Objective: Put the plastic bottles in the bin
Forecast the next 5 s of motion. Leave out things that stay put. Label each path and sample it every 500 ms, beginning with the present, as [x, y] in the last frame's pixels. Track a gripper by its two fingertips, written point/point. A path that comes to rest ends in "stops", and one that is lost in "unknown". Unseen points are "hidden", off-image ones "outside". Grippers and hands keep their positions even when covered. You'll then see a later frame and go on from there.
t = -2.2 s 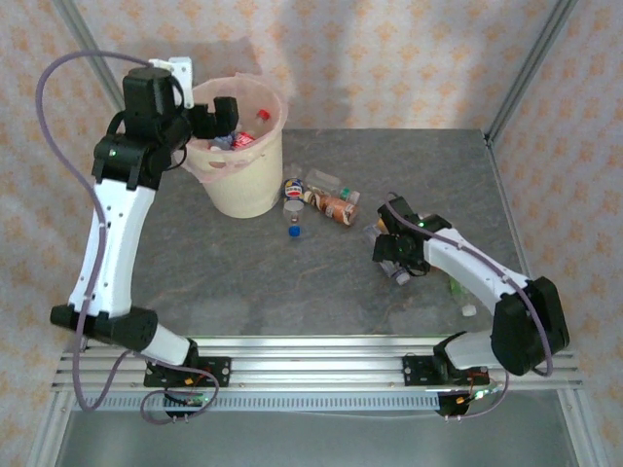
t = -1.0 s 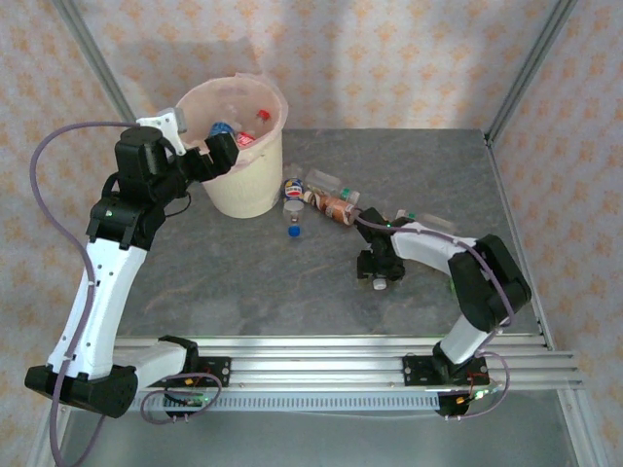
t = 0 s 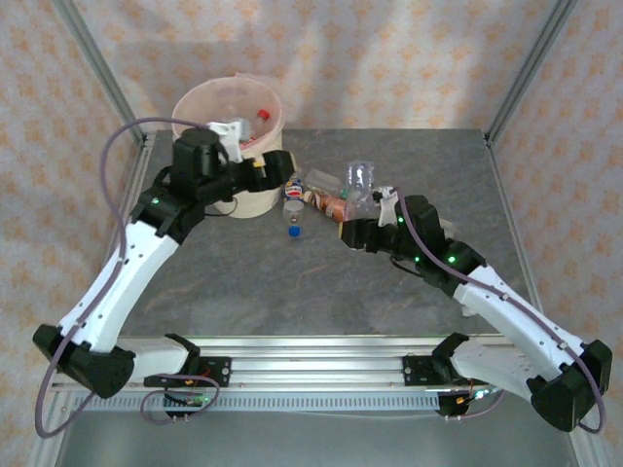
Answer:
clear purple-tinted bottle: [359, 202] [352, 199] [345, 195] [332, 182] [309, 156] [266, 123] [218, 88] [213, 106] [211, 111] stops
robot's left gripper: [261, 164]/[292, 159] [327, 182]/[353, 183] [335, 178]/[358, 178] [340, 176]/[352, 176] [320, 150]/[333, 152] [228, 57]/[247, 61] [215, 67]/[233, 74] [214, 83]/[230, 92] [203, 88]/[229, 107] [205, 87]/[237, 106] [178, 87]/[225, 93]
robot's right gripper: [342, 226]/[357, 224] [329, 220]/[342, 217] [324, 219]/[336, 217] [322, 219]/[333, 217] [330, 222]/[355, 217] [361, 211]/[394, 215] [377, 204]/[413, 215] [411, 202]/[445, 221] [427, 208]/[457, 230] [466, 229]/[493, 257] [482, 249]/[504, 281]

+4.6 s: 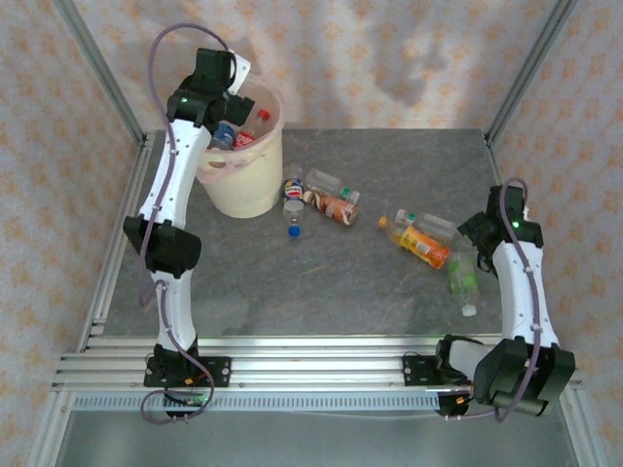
green-label bottle: [462, 280] [462, 280] [462, 280] [461, 279] [459, 278] [457, 278] [454, 278] [453, 277] [457, 276] [462, 242] [423, 208]
robot's left gripper: [204, 85]/[238, 103] [180, 99]/[225, 102] [192, 149]/[231, 142] [192, 148]/[231, 140] [193, 147]/[231, 139] [193, 147]/[231, 138] [194, 146]/[232, 137] [196, 146]/[233, 137] [196, 145]/[233, 136] [202, 144]/[238, 134] [257, 150]/[290, 145]
robot's right gripper: [473, 234]/[499, 264] [481, 249]/[503, 281] [475, 251]/[497, 282] [462, 251]/[481, 282] [453, 250]/[470, 282] [454, 258]/[473, 290] [449, 267]/[468, 295] [441, 273]/[458, 296] [441, 276]/[454, 295] [451, 255]/[462, 271] [410, 218]/[422, 227]

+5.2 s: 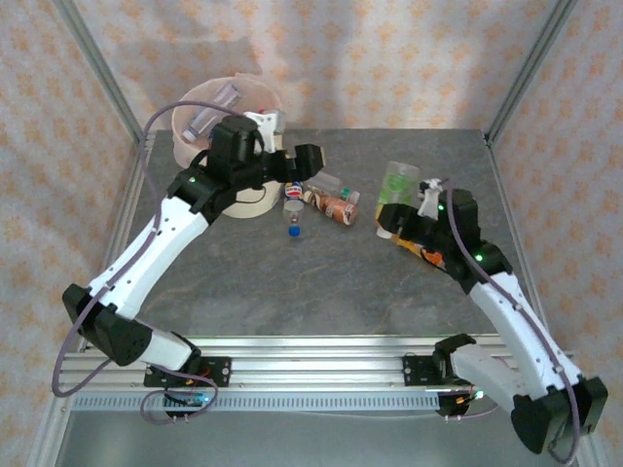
green-label bottle: [395, 196] [347, 181] [337, 178] [306, 143] [260, 87] [235, 81] [233, 114] [241, 138] hidden hidden hidden
robot's left gripper: [288, 156]/[320, 154] [317, 160]/[347, 162] [326, 167]/[348, 168] [329, 163]/[342, 163] [249, 78]/[264, 76] [222, 81]/[236, 77] [222, 102]/[239, 100] [223, 107]/[252, 106] [199, 98]/[236, 95] [196, 140]/[232, 133] [191, 146]/[227, 138]
robot's right gripper: [381, 211]/[394, 215] [334, 198]/[348, 198] [322, 195]/[336, 195] [319, 194]/[345, 194] [356, 190]/[389, 197] [402, 193]/[439, 210] [411, 199]/[447, 217] [426, 205]/[459, 226] [419, 211]/[448, 232] [410, 215]/[441, 231] [407, 223]/[438, 237]

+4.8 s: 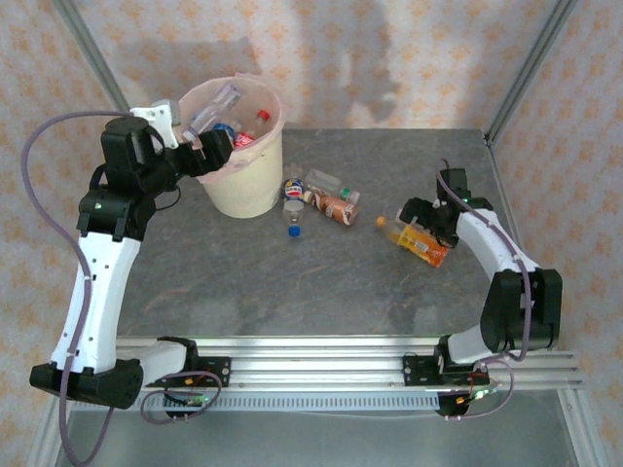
orange-label bottle: [415, 242] [408, 243] [401, 244] [390, 245] [387, 244] [380, 216] [348, 197] [315, 189] [311, 187] [304, 164] [261, 122]
robot's left gripper: [189, 144]/[225, 136] [191, 144]/[227, 137] [193, 143]/[228, 134] [196, 143]/[231, 134] [191, 144]/[226, 131] [197, 145]/[230, 131] [269, 152]/[299, 145] [294, 147]/[317, 141] [304, 142]/[311, 140] [301, 124]/[309, 123] [231, 50]/[242, 51]
robot's right gripper: [409, 217]/[439, 231] [404, 226]/[433, 239] [392, 236]/[420, 248] [376, 253]/[405, 260] [376, 262]/[397, 265] [376, 239]/[394, 242] [336, 217]/[351, 216] [305, 214]/[319, 211] [302, 213]/[316, 209] [293, 210]/[322, 202] [319, 194]/[354, 190]

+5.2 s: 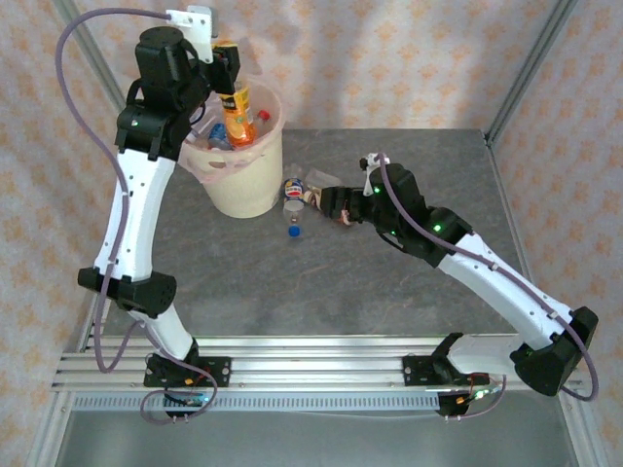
orange-label bottle: [236, 104] [224, 112] [216, 121] [224, 134] [231, 139] [235, 140] stops
clear square bottle with green neck band: hidden hidden hidden hidden hidden hidden [428, 227] [428, 227] [428, 227] [424, 226] [415, 231]
robot's left gripper: [218, 47]/[230, 48] [203, 51]/[214, 54] [219, 76]/[228, 81] [235, 98]/[245, 105] [249, 111]/[267, 123] [254, 105]/[276, 114] [194, 84]/[237, 93] [157, 147]/[204, 147] [164, 173]/[207, 166] [166, 175]/[209, 167] [171, 174]/[212, 166]
robot's right gripper: [327, 193]/[363, 192] [332, 195]/[368, 196] [337, 196]/[374, 198] [337, 197]/[375, 199] [337, 197]/[375, 199] [345, 198]/[383, 201] [398, 178]/[434, 193] [429, 193]/[460, 212] [421, 198]/[451, 213] [415, 202]/[440, 221] [402, 217]/[425, 238]

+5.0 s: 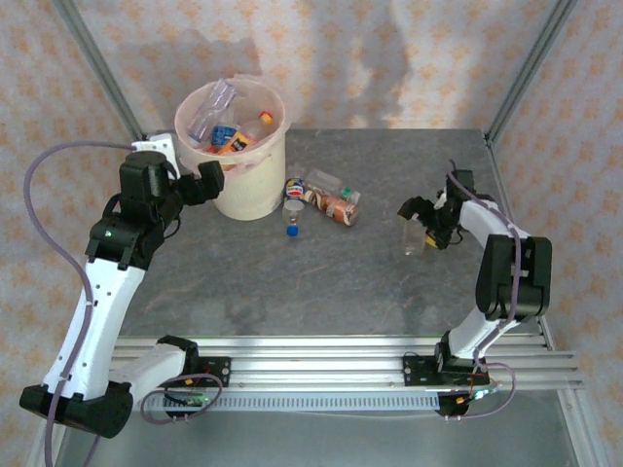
clear square bottle with green neck band: [415, 231] [416, 232] [415, 231] [397, 209] [354, 191] [320, 185] [304, 181] [296, 165] [256, 118] [231, 103] [227, 121]
robot's left gripper: [170, 174]/[212, 166] [175, 173]/[215, 165] [175, 173]/[216, 165] [193, 164]/[227, 151] [254, 151]/[285, 141] [280, 151]/[306, 144] [296, 154]/[314, 150] [298, 140]/[308, 139] [243, 67]/[258, 69] [231, 64]/[245, 69] [234, 86]/[247, 93]
robot's right gripper: [402, 217]/[425, 237] [400, 229]/[426, 246] [404, 235]/[422, 246] [392, 211]/[409, 218] [330, 203]/[346, 202] [297, 204]/[312, 200] [292, 200]/[306, 196] [284, 199]/[311, 192] [309, 180]/[340, 175] [322, 182]/[357, 182] [324, 183]/[359, 185]

